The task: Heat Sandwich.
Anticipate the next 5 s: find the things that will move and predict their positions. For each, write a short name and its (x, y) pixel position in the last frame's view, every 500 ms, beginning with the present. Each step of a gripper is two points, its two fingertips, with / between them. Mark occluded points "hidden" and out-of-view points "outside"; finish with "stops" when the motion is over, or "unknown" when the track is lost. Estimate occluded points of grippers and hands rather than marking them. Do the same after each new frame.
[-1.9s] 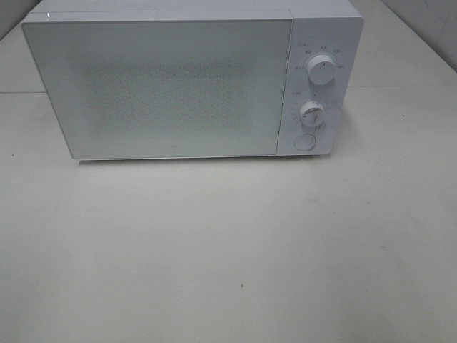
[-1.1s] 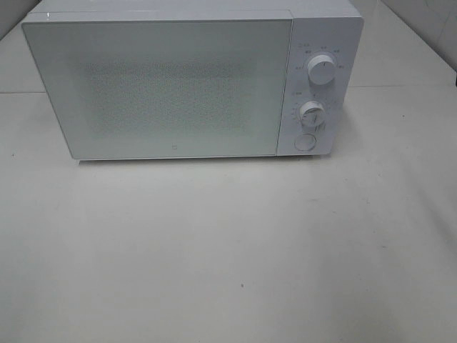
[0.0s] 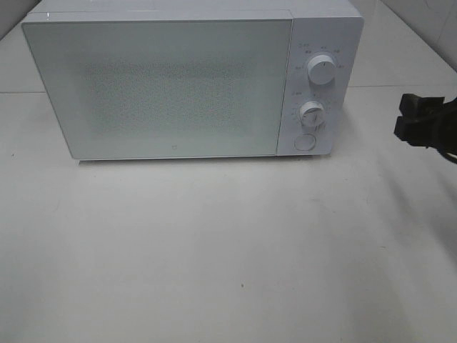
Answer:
black robot gripper: (404, 99)/(456, 100) (373, 116)/(425, 117) (342, 134)/(393, 135) (311, 152)/(361, 152) (317, 137)/(351, 164) (329, 130)/(337, 175) (332, 140)/(331, 170) (331, 155)/(331, 159) (316, 148)/(316, 153) (305, 143)/(305, 147) (304, 142)/(304, 146)

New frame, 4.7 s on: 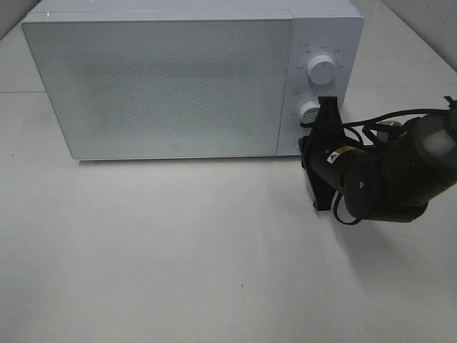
microwave door: (164, 89) (164, 89) (164, 89) (161, 105) (147, 124) (119, 147) (91, 170) (86, 175) stops
black robot gripper: (301, 141)/(301, 145) (306, 142)/(306, 146) (305, 141)/(305, 146) (302, 141)/(302, 145) (300, 140)/(300, 144) (300, 140)/(300, 144) (300, 140)/(300, 144) (299, 157)/(300, 161) (298, 178)/(301, 182) (305, 162)/(308, 164) (321, 149)/(321, 155)

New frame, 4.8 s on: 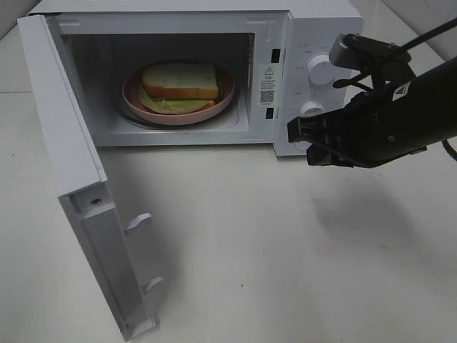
black robot gripper: (309, 152)/(313, 153) (338, 145)/(334, 157) (347, 138)/(343, 167) (349, 134)/(346, 182) (334, 111)/(331, 168) (294, 91)/(292, 147) (256, 87)/(255, 140) (227, 83)/(227, 136) (207, 80)/(209, 133) (194, 82)/(196, 133) (191, 96)/(192, 131)

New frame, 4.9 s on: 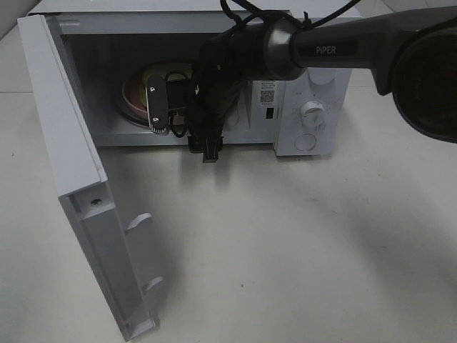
pink plate with sandwich: (179, 92) (181, 92) (183, 93) (184, 100) (185, 108) (184, 108) (196, 106) (229, 127) (267, 143) (316, 155) (369, 157)
black robot gripper: (191, 93)/(192, 136) (191, 107)/(192, 114) (192, 108)/(193, 116) (201, 113)/(203, 120) (210, 118)/(212, 125) (215, 119)/(219, 126) (241, 120)/(245, 128) (281, 147)/(284, 155) (314, 174)/(318, 183) (358, 200)/(366, 213) outside

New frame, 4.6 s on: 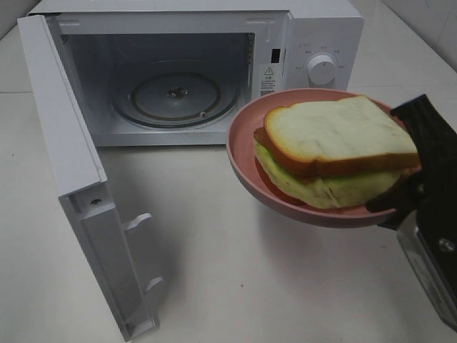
pink plate with sandwich: (326, 157) (380, 157) (435, 156) (456, 151) (456, 141) hidden hidden hidden hidden hidden (456, 199)
black robot gripper: (367, 206)/(376, 219) outside outside outside (456, 156)/(456, 164) (456, 158)/(456, 166) (456, 161)/(456, 169) (456, 163)/(456, 171) (456, 180)/(456, 188) (455, 193)/(456, 201) (440, 206)/(439, 214)

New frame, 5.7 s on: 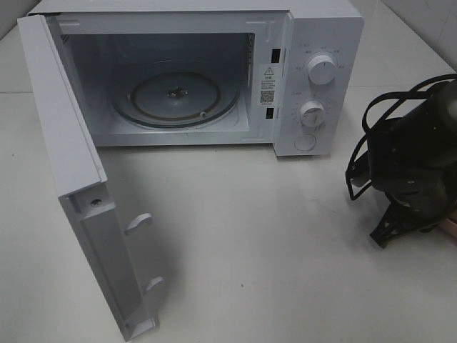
black robot gripper: (434, 209)/(431, 220) (437, 196)/(425, 216) (444, 167)/(426, 201) (452, 143)/(445, 182) (456, 129)/(456, 171) outside outside outside outside outside outside

